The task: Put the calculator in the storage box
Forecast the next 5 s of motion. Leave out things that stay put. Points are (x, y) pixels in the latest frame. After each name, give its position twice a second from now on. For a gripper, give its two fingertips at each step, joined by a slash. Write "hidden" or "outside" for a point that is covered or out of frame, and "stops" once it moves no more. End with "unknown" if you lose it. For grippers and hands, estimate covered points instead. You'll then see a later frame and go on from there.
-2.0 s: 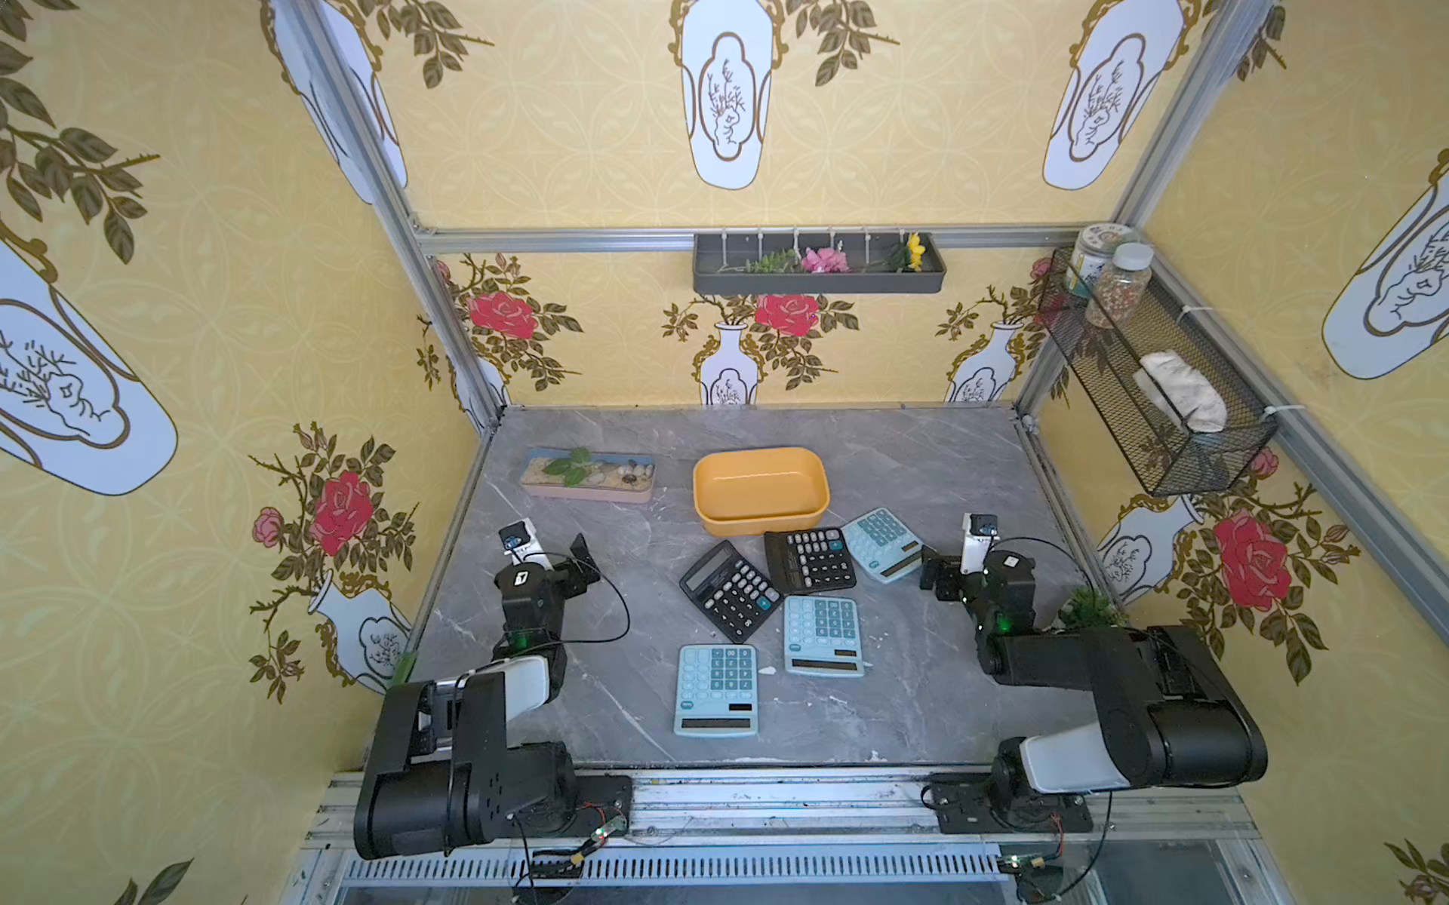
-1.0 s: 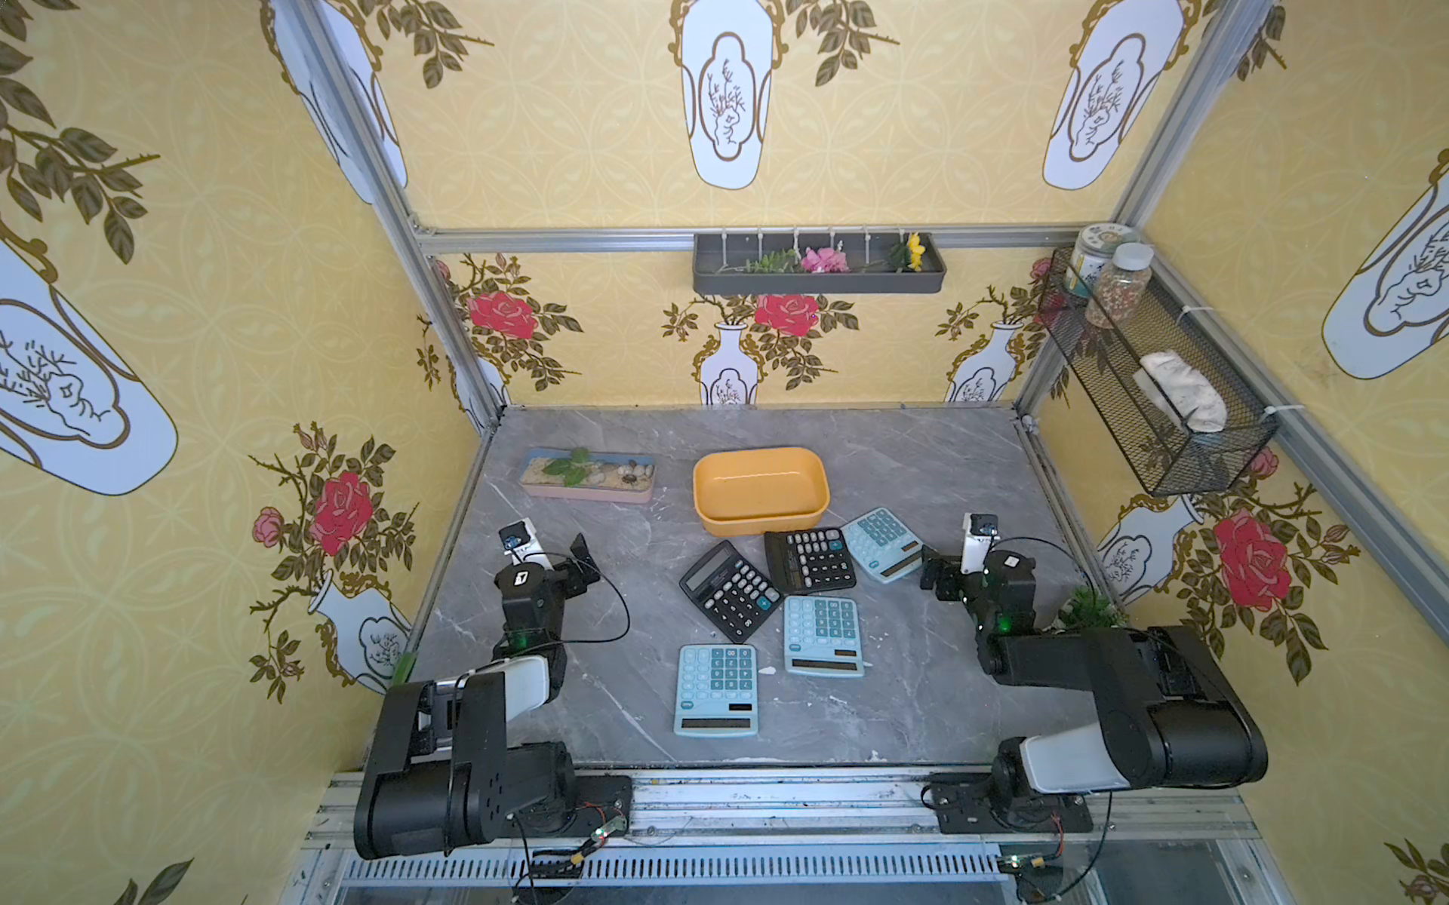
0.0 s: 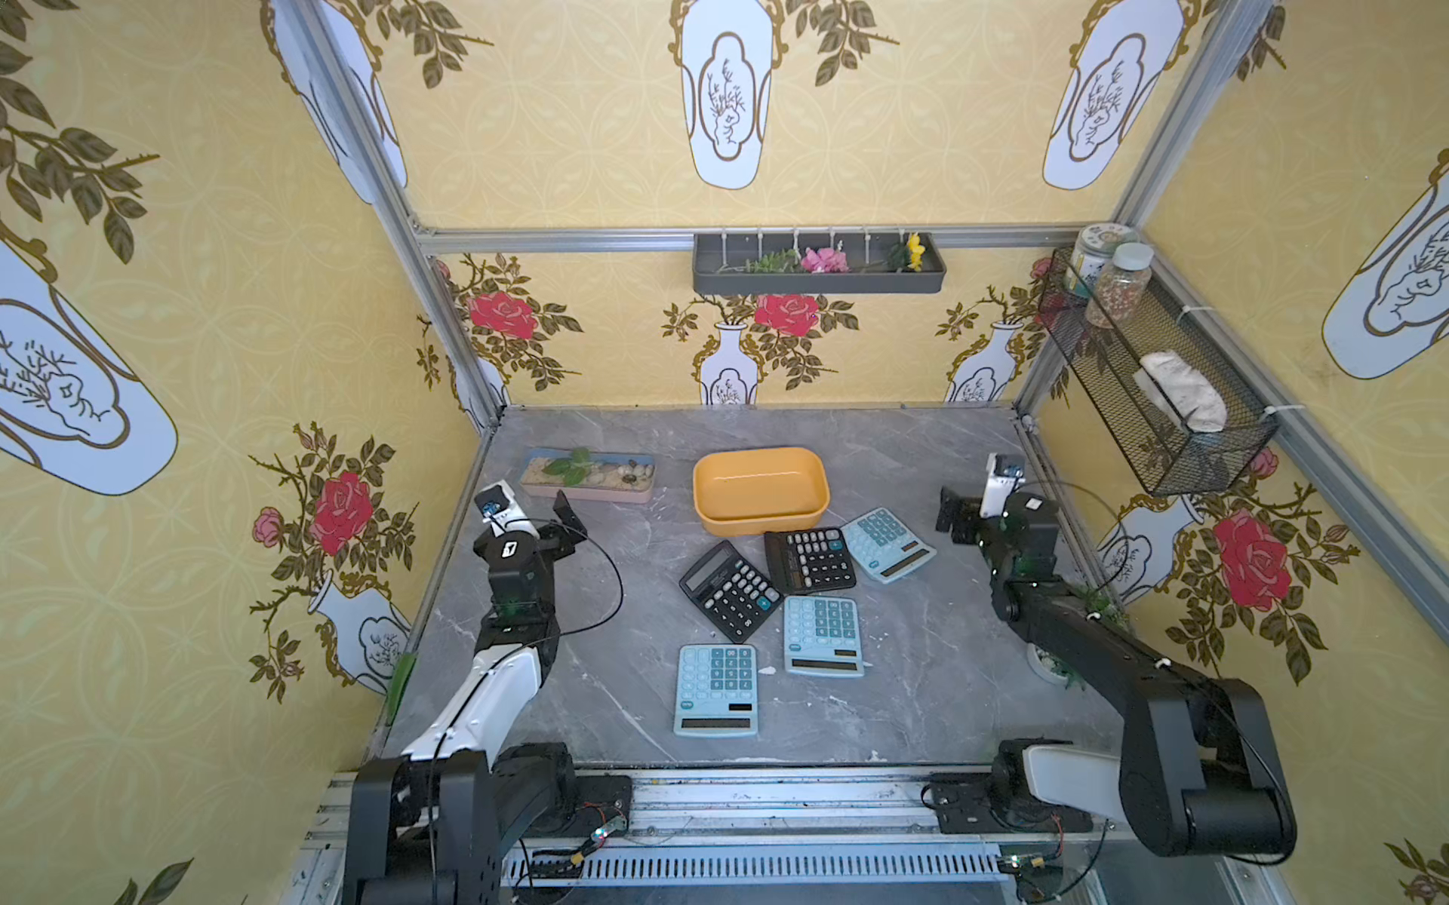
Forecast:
light blue calculator: (888, 543) (888, 543) (888, 543) (888, 543) (888, 543) (888, 543) (888, 541) (921, 520) (903, 473) (850, 444) (803, 449)
robot's left gripper: (505, 517)/(561, 494) (515, 519)/(562, 500) (553, 573)/(592, 552) (558, 578)/(597, 556) (561, 578)/(599, 557) (562, 579)/(599, 558) (564, 579)/(601, 559) stops
robot's right gripper: (944, 490)/(1000, 494) (915, 486)/(966, 497) (910, 568)/(924, 588) (905, 576)/(921, 601) (903, 568)/(916, 588) (906, 563)/(912, 572) (919, 557)/(921, 561) (959, 523)/(962, 526) (955, 471)/(958, 473) (887, 434)/(890, 436) (833, 436)/(836, 437)

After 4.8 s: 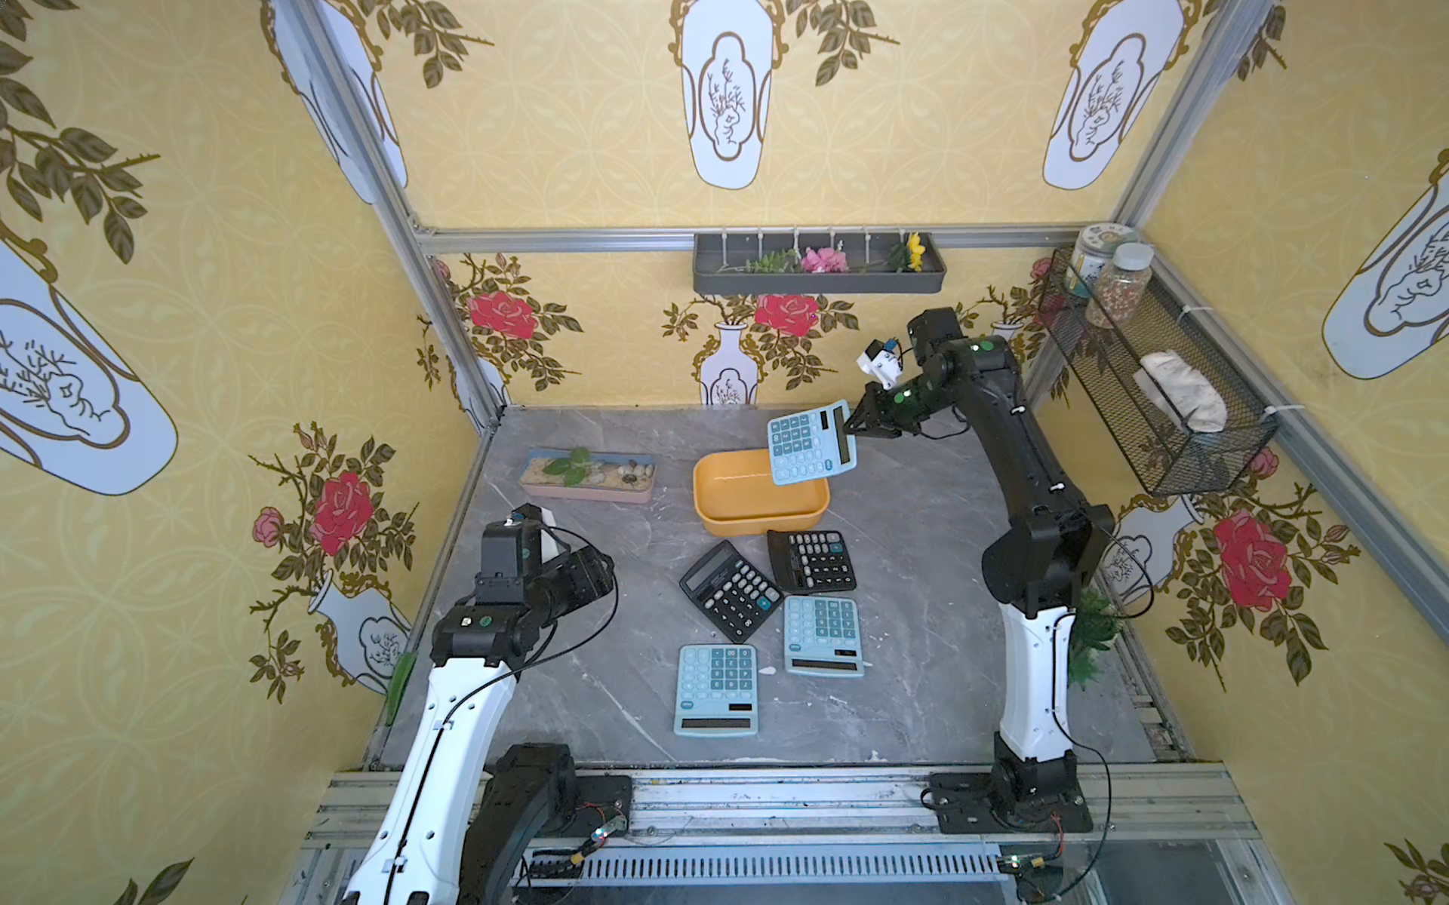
light blue calculator: (811, 443) (792, 457) (779, 466) (777, 479) (773, 487) stops
robot's left gripper: (574, 580)/(611, 562) (576, 581)/(614, 564) (579, 584)/(617, 567) (579, 584)/(617, 568) (580, 585)/(617, 568) (581, 585)/(619, 568) (580, 585)/(618, 568) (580, 585)/(618, 568) (610, 578)/(644, 564) (724, 551)/(760, 541) (752, 557)/(785, 548)
robot's right gripper: (846, 429)/(849, 430) (823, 444)/(826, 444) (808, 453)/(811, 454) (804, 467)/(807, 468) (803, 477)/(806, 478) (801, 484)/(806, 485) (803, 482)/(813, 484) (799, 468)/(813, 469) (831, 467)/(850, 469) (854, 528)/(875, 531) (882, 534)/(902, 539)

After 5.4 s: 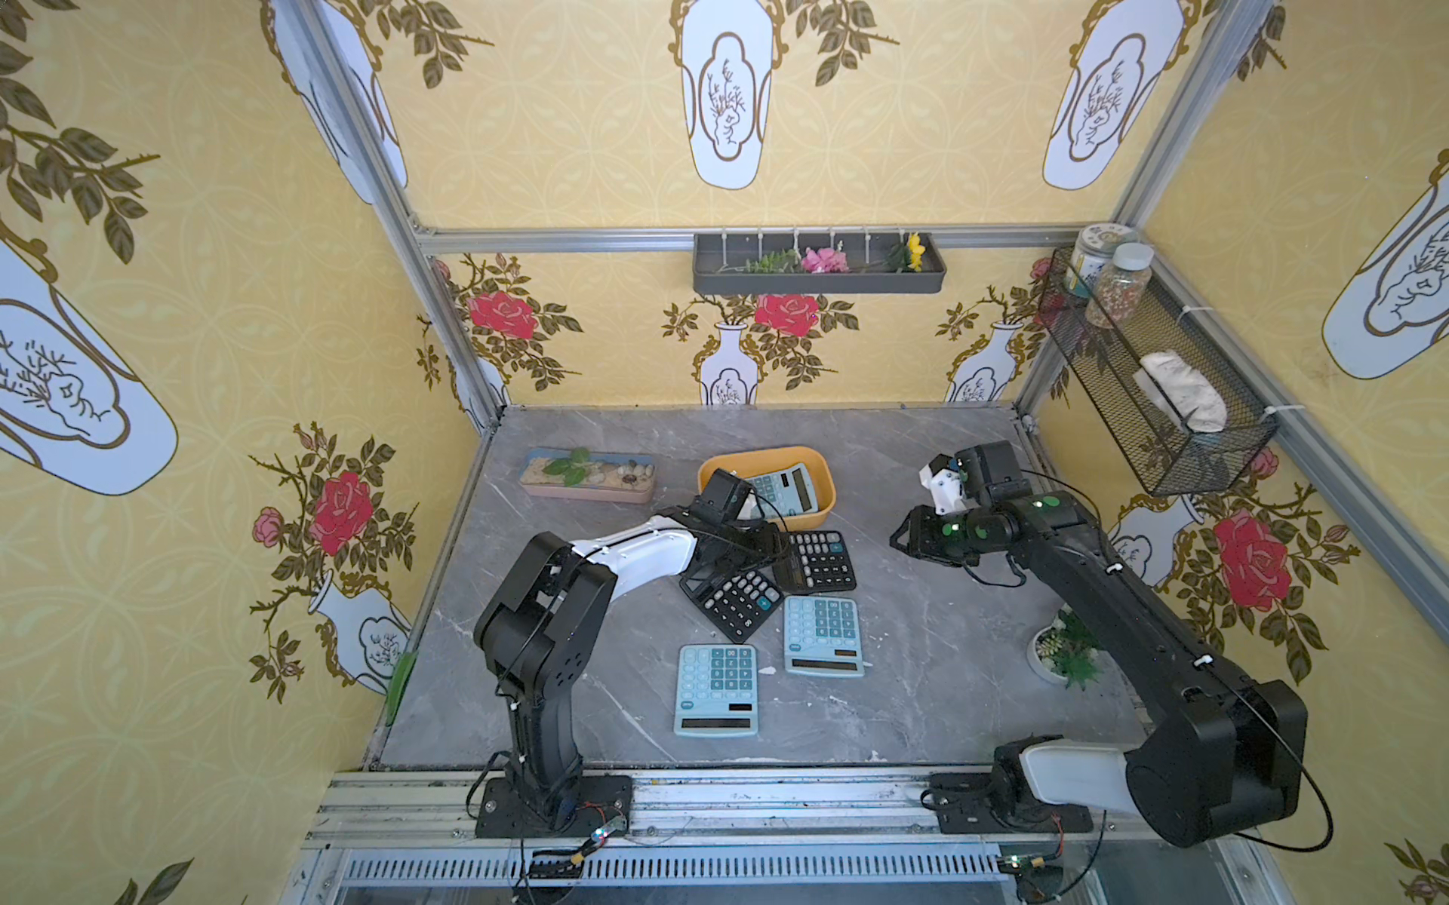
black calculator: (811, 559) (811, 559) (811, 559) (813, 560) (820, 556) (829, 547) (800, 513) (749, 475) (754, 484) (745, 491) (745, 493)
robot's left gripper: (762, 563)/(791, 554) (771, 563)/(792, 556) (774, 563)/(787, 560) (779, 559)/(784, 558) (783, 561)/(788, 559) (792, 552)/(795, 550) (736, 482)/(740, 480) (715, 476)/(719, 473) (718, 482)/(721, 479) stops

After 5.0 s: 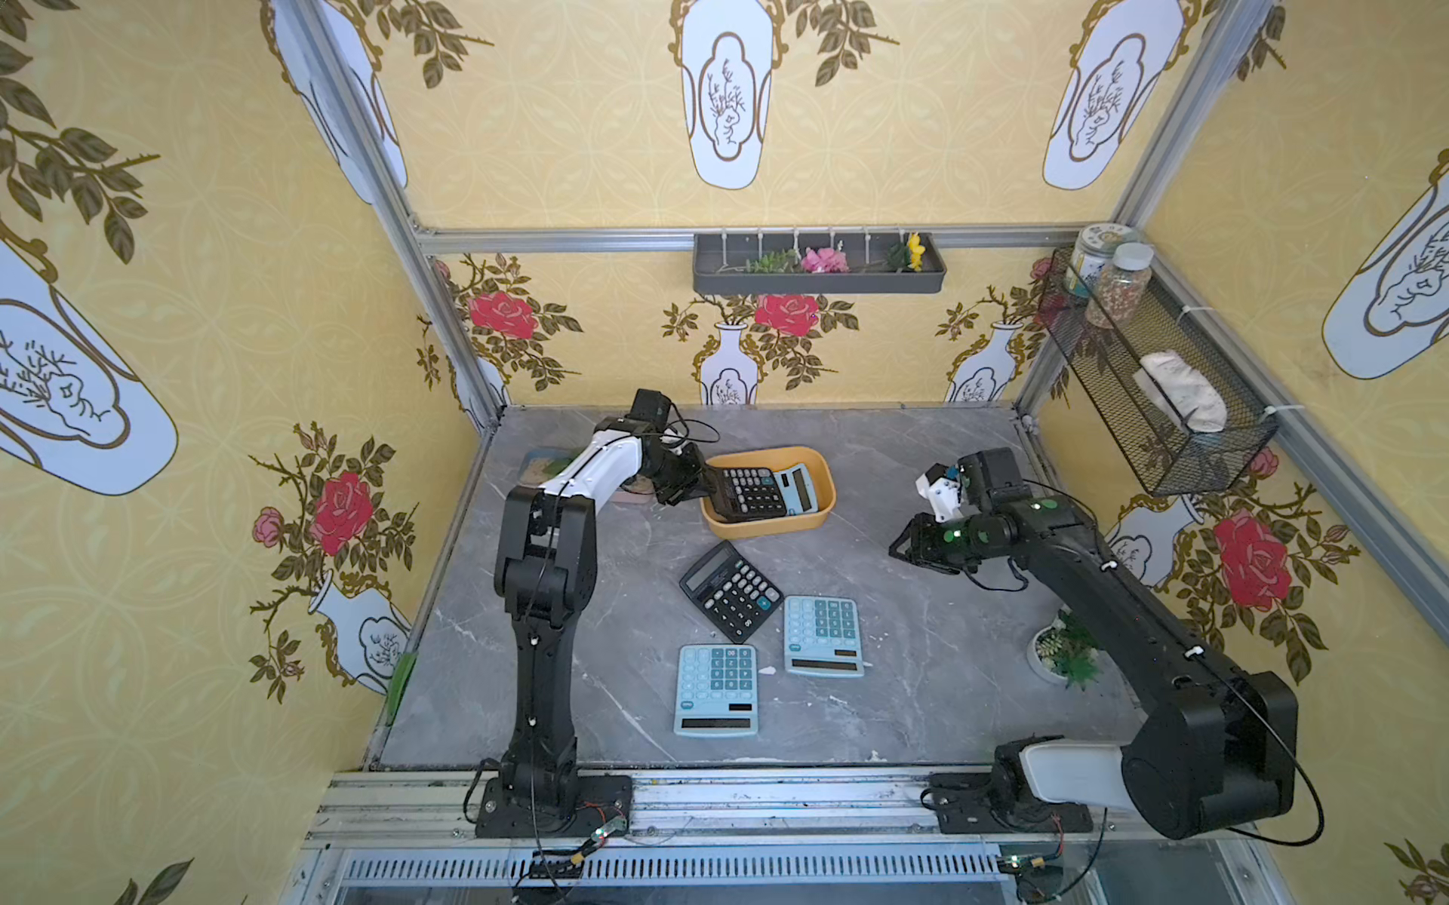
robot's left gripper: (712, 491)/(715, 488) (711, 491)/(715, 488) (709, 495)/(715, 490) (709, 496)/(718, 489) (707, 495)/(716, 487) (704, 490)/(714, 483) (676, 506)/(696, 492) (663, 545)/(693, 531) (676, 561)/(703, 552) (692, 569)/(712, 563) (703, 570)/(709, 568)
robot's right gripper: (891, 551)/(905, 555) (890, 552)/(906, 556) (890, 551)/(906, 556) (889, 553)/(906, 557) (889, 549)/(905, 553) (889, 548)/(906, 553) (877, 584)/(893, 588) (870, 583)/(887, 586) stops

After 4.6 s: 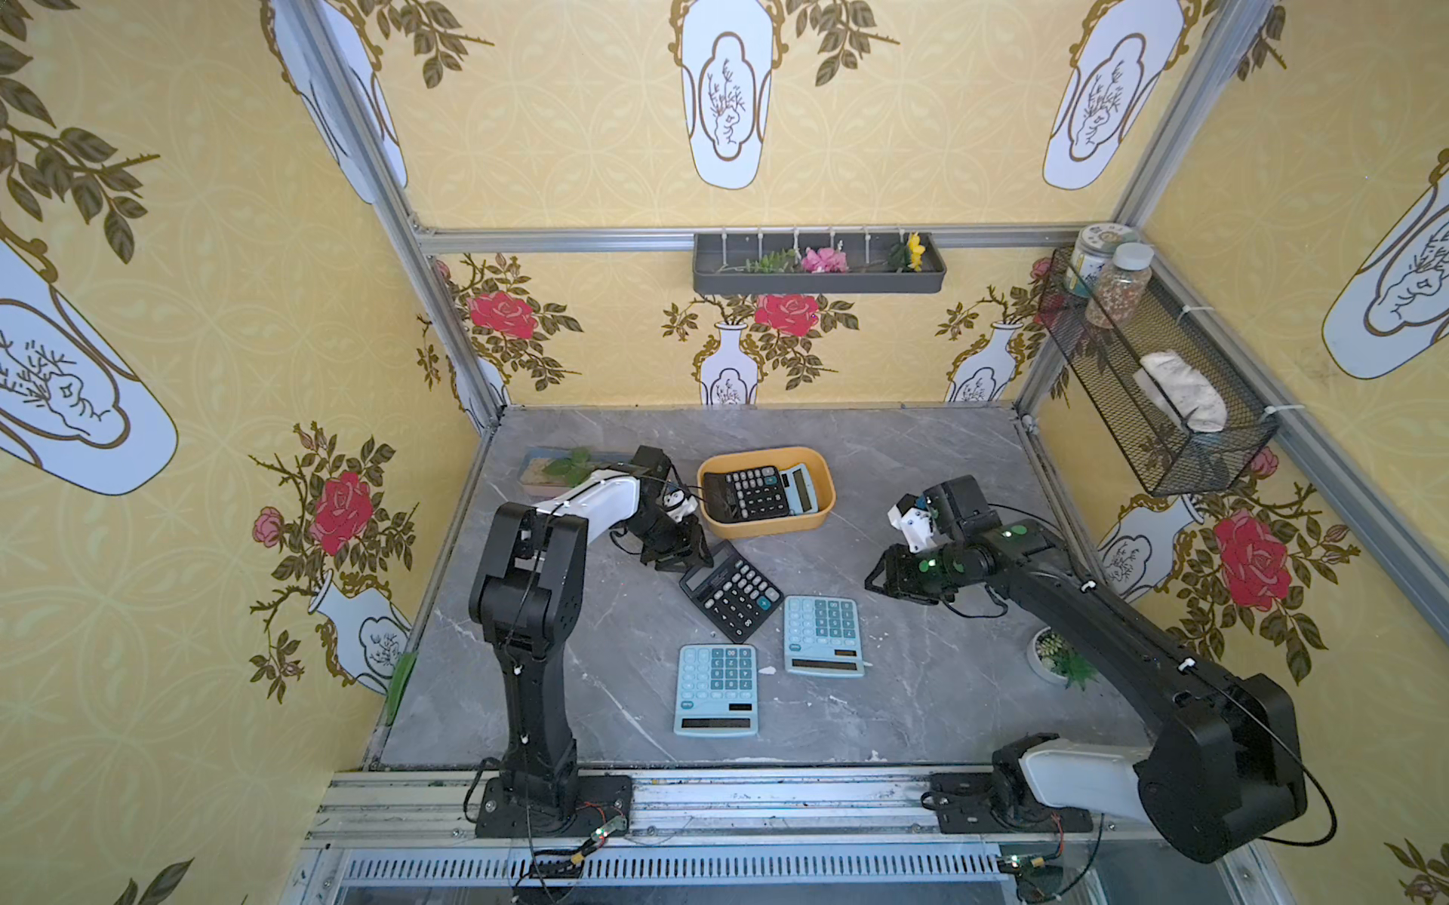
black calculator: (731, 591) (733, 587) (732, 555) (742, 495) (748, 472) (746, 477) stops
robot's left gripper: (695, 570)/(713, 565) (704, 570)/(708, 569) (689, 576)/(693, 575) (711, 469)/(715, 467) (716, 471)/(719, 468) (712, 480)/(715, 478) (712, 480)/(715, 478) (710, 483)/(713, 481) (706, 489)/(712, 485) (702, 492)/(712, 484) (687, 481)/(716, 459)

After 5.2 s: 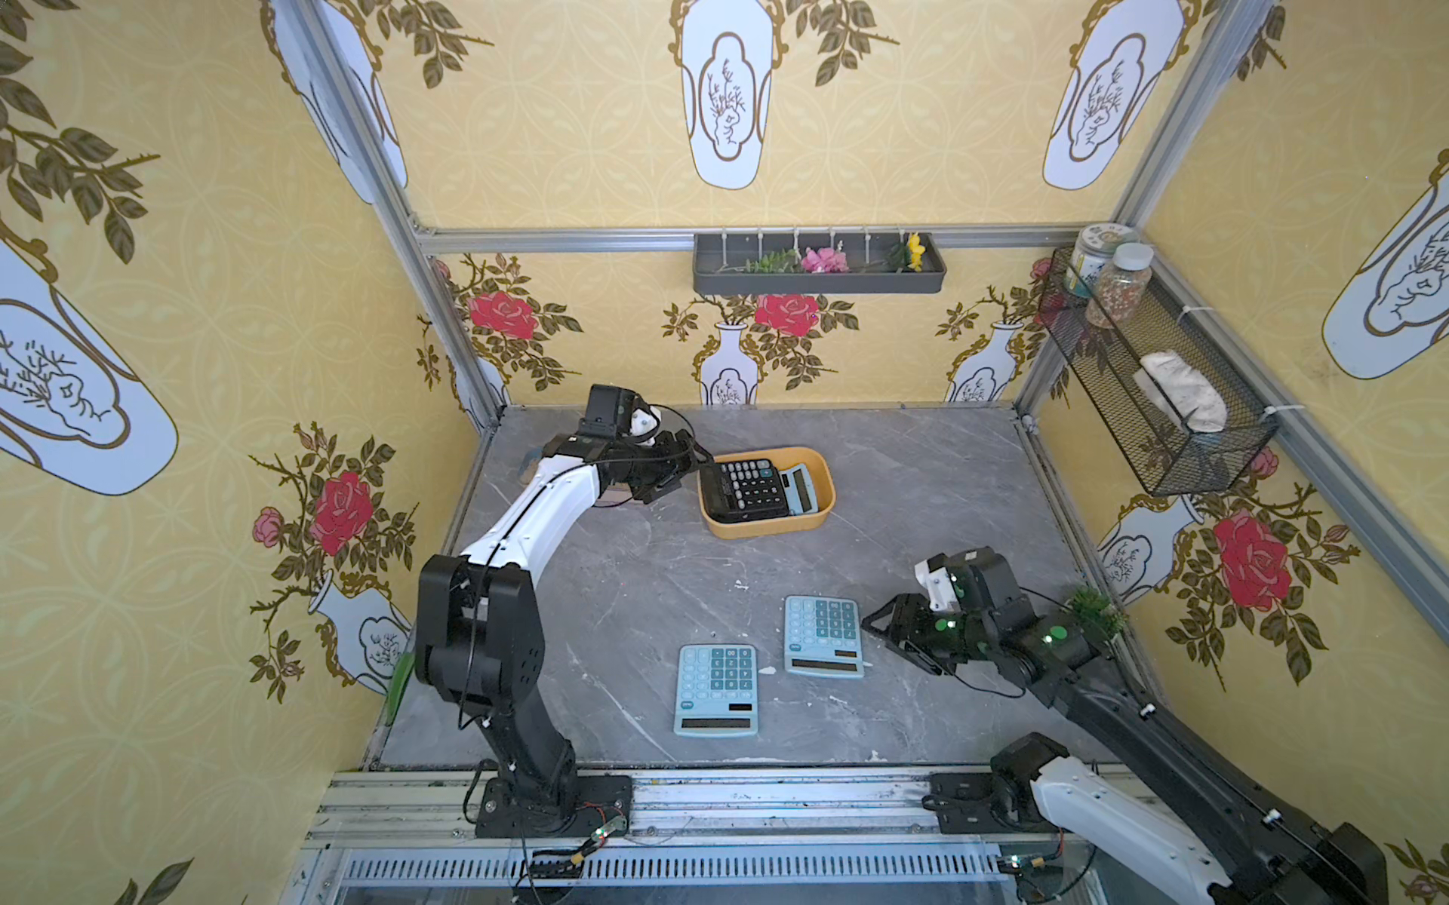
light blue calculator: (824, 636) (824, 636) (824, 636) (824, 636) (824, 636) (824, 636) (824, 636) (813, 628) (808, 610) (836, 563) (838, 496)
robot's left gripper: (680, 483)/(711, 460) (655, 551)/(688, 527) (644, 571)/(678, 545) stops
robot's right gripper: (863, 626)/(885, 643) (821, 696)/(842, 717) (819, 690)/(835, 704) (819, 681)/(833, 694) (801, 683)/(808, 694) (806, 673)/(810, 683) (818, 666)/(821, 674) (823, 661)/(825, 666) (826, 648)/(826, 651) (856, 595)/(856, 598) (883, 502)/(886, 504)

